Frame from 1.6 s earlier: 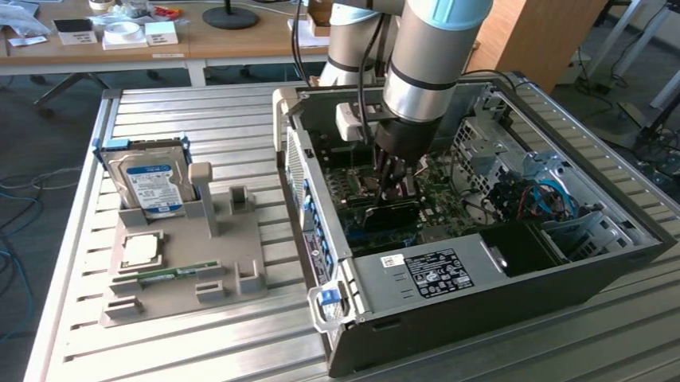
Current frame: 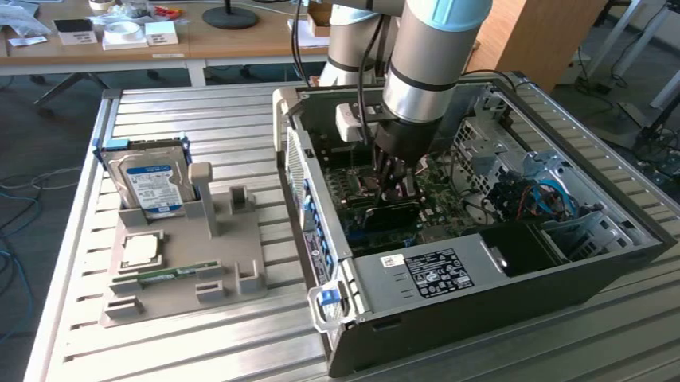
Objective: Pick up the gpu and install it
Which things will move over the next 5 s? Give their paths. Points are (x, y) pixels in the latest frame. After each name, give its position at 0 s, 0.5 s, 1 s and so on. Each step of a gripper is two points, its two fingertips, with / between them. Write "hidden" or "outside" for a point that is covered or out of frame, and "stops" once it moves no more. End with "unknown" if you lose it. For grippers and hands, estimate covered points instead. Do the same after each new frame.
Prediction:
gripper: (382, 204)/(383, 204) (382, 204)/(383, 204) (382, 204)/(382, 204) (382, 204)/(382, 204) (382, 204)/(382, 204) (382, 204)/(382, 204) (382, 204)/(382, 204) (383, 200)/(383, 200) (385, 194)/(385, 194) (387, 187)/(387, 187) (389, 179)/(389, 179)

